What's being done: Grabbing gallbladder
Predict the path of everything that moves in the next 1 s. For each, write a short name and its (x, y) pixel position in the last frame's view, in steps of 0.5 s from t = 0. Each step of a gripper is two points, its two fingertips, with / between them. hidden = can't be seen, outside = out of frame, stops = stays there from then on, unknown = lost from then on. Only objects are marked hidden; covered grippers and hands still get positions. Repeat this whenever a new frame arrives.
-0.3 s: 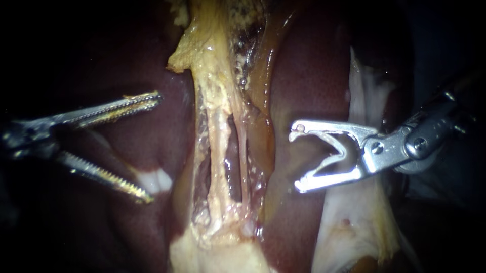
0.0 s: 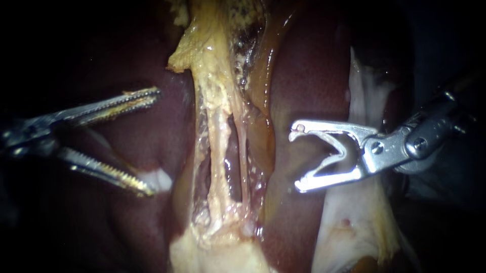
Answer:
left gripper: (159, 93)/(151, 193) (169, 39)/(188, 106) (189, 31)/(209, 82)

